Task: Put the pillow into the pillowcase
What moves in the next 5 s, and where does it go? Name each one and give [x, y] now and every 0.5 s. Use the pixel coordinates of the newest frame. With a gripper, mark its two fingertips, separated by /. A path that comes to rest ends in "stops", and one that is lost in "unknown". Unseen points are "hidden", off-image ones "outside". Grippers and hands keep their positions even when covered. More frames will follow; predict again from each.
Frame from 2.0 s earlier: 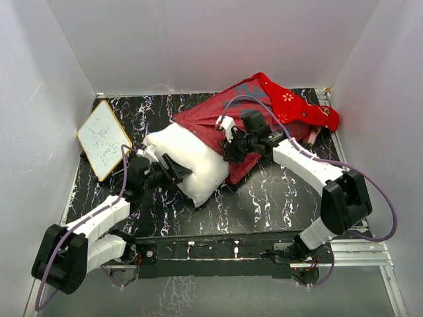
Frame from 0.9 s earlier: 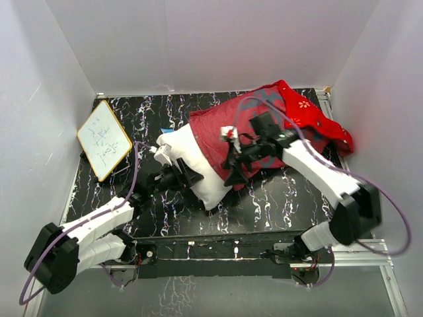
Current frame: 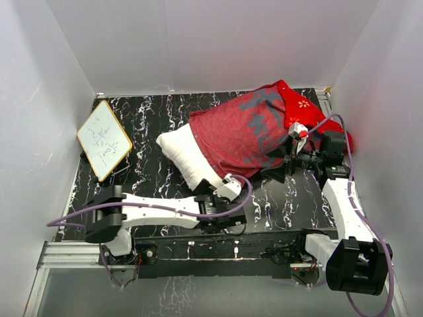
white pillow: [229, 139] [234, 134] [248, 127] [245, 126] [242, 127] [240, 128] [239, 128] [234, 132] [232, 133] stops
red patterned pillowcase: [256, 129] [262, 124] [279, 112] [276, 108] [272, 108] [269, 113] [266, 110] [258, 105] [249, 105] [249, 105] [248, 100]
robot's left gripper: [194, 193]/[213, 207] [210, 178]/[210, 178] [225, 143]/[225, 144] [228, 140]/[229, 140] [211, 145]/[212, 145] [211, 148]/[211, 148] [206, 145]/[206, 145] [200, 155]/[200, 155] [193, 156]/[193, 156] stops
robot's right gripper: [261, 170]/[266, 154] [261, 174]/[266, 158] [261, 168]/[267, 149] [248, 142]/[250, 139] [244, 143]/[247, 139] [241, 145]/[244, 139] [238, 120]/[238, 120] [181, 141]/[181, 140] [240, 148]/[246, 129] [241, 161]/[253, 147] [248, 150]/[249, 149]

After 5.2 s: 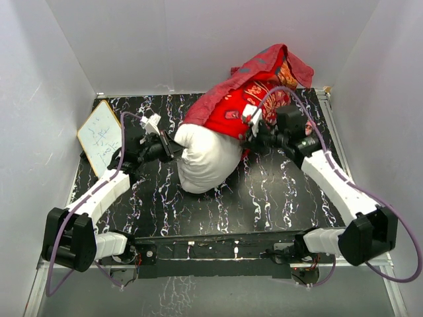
white pillow: [229, 129] [228, 149] [234, 152] [229, 150] [228, 149] [228, 145] [231, 134] [231, 134] [231, 134] [231, 135] [232, 137]
red patterned pillowcase: [247, 96] [252, 132] [253, 129] [246, 127] [247, 126] [247, 124] [254, 114] [255, 115] [255, 115] [255, 118] [257, 124]
robot's left gripper: [190, 151]/[190, 151] [188, 151]/[188, 151] [165, 158]/[181, 153] [164, 178]/[178, 177] [189, 197]/[206, 198] [202, 190]/[207, 190] [208, 168]/[209, 168] [211, 168]/[212, 168] [209, 168]/[209, 168] [213, 163]/[214, 163] [205, 160]/[205, 160]
robot's right gripper: [239, 143]/[239, 143] [212, 136]/[212, 136] [214, 156]/[216, 143] [240, 174]/[245, 151] [240, 181]/[248, 165] [242, 173]/[243, 172] [222, 171]/[222, 170] [239, 160]/[248, 142] [243, 150]/[244, 148] [221, 155]/[221, 154] [217, 172]/[217, 171]

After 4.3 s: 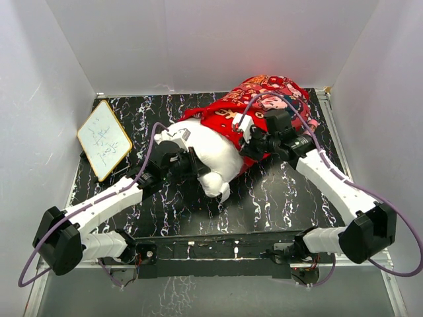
white pillow: [231, 135] [231, 137] [232, 139] [233, 140] [233, 139] [231, 140] [226, 139] [217, 132] [217, 132] [216, 130] [220, 133]
red patterned pillowcase: [254, 116] [256, 122] [258, 128] [259, 131] [257, 130] [249, 125] [237, 118] [226, 113] [225, 111] [224, 108] [235, 117]
robot's left gripper: [209, 169]/[209, 169] [211, 150]/[212, 150] [199, 168]/[208, 166] [174, 172]/[189, 181] [185, 185]/[204, 195] [224, 153]/[225, 153] [195, 157]/[195, 157] [192, 156]/[192, 156] [192, 157]/[192, 157] [194, 149]/[194, 149] [194, 138]/[198, 134]
robot's right gripper: [239, 153]/[239, 152] [207, 153]/[207, 152] [228, 190]/[228, 189] [224, 181]/[224, 180] [227, 176]/[227, 175] [218, 115]/[218, 114] [203, 144]/[203, 137] [223, 164]/[228, 140] [219, 160]/[225, 148] [212, 154]/[212, 153] [201, 168]/[200, 168]

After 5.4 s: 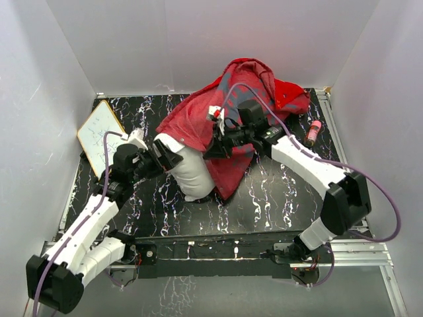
white pillow: [218, 136] [208, 143] [208, 140] [208, 138] [209, 136] [212, 131] [214, 127] [218, 124] [227, 119] [237, 125] [242, 122]
red patterned pillowcase: [232, 120] [222, 125] [218, 124] [219, 122] [221, 120] [223, 116] [225, 113] [229, 110] [237, 110] [258, 117] [266, 114]
robot's left gripper: [166, 165]/[182, 158] [172, 194]/[186, 187] [186, 178]/[187, 176] [189, 174]/[190, 173] [191, 171]/[191, 170] [201, 159]/[201, 159] [200, 157]/[201, 157] [201, 152]/[201, 152] [206, 137]/[206, 137] [194, 172]/[206, 169] [174, 162]/[190, 171]
robot's right gripper: [203, 156]/[203, 155] [176, 161]/[176, 157] [222, 174]/[225, 151] [217, 186]/[224, 166] [218, 179]/[218, 178] [204, 160]/[203, 155] [228, 182]/[237, 162] [229, 165]/[230, 165] [207, 159]/[207, 158] [229, 166]/[229, 166] [226, 144]/[226, 144]

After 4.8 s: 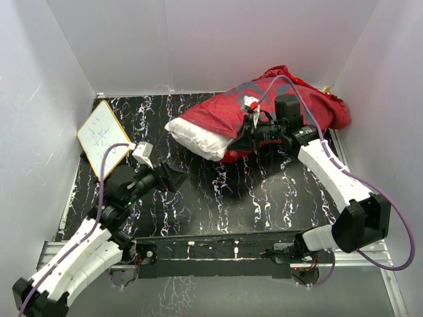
white pillow: [242, 122] [243, 122] [242, 124] [236, 139] [226, 140] [217, 139] [220, 133] [236, 138] [239, 142] [240, 134] [240, 134]
red patterned pillowcase: [266, 114] [266, 114] [263, 115] [244, 119] [231, 120] [221, 119] [224, 117] [248, 129] [254, 132] [246, 130] [245, 131]
robot's left gripper: [176, 170]/[189, 174] [184, 152]/[198, 170] [202, 141]/[205, 145] [212, 161]/[212, 161] [188, 174]/[188, 174] [185, 172]/[185, 172] [188, 150]/[188, 150] [190, 160]/[196, 155] [181, 186]/[191, 183] [211, 176]/[212, 176] [217, 169]/[219, 169]
robot's right gripper: [227, 147]/[227, 146] [226, 144]/[226, 144] [222, 142]/[222, 141] [182, 120]/[182, 119] [200, 157]/[200, 134] [233, 181]/[244, 163] [221, 144]/[221, 143] [219, 168]/[219, 167] [225, 166]/[226, 165] [196, 160]/[195, 159] [190, 172]/[190, 172]

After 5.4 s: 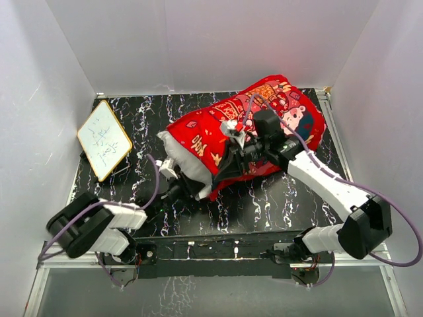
white pillow: [239, 138] [241, 137] [242, 143] [242, 143] [242, 143] [243, 143] [245, 143] [250, 143] [263, 143] stops
red patterned pillowcase: [249, 133] [246, 137] [247, 143] [247, 143] [247, 143] [248, 143] [250, 143] [251, 144] [262, 144] stops
small pink bottle: hidden [323, 137] [323, 137] [323, 137] [323, 137] [323, 137] [323, 137] hidden hidden [333, 132] [333, 132]
robot's left gripper: [201, 183]/[204, 183] [215, 172]/[217, 172] [192, 194]/[201, 193] [172, 177]/[189, 173] [166, 166]/[174, 159] [174, 158]/[177, 154] [176, 154]/[180, 149] [195, 144]/[195, 144] [226, 130]/[226, 130] [195, 159]/[204, 158] [161, 172]/[176, 170]
robot's right gripper: [213, 179]/[213, 179] [192, 177]/[192, 176] [213, 193]/[210, 177] [203, 159]/[204, 138] [170, 145]/[177, 126] [174, 137]/[177, 133] [172, 134]/[172, 133] [166, 131]/[166, 131] [177, 119]/[177, 118] [194, 134]/[194, 133] [186, 167]/[185, 153]

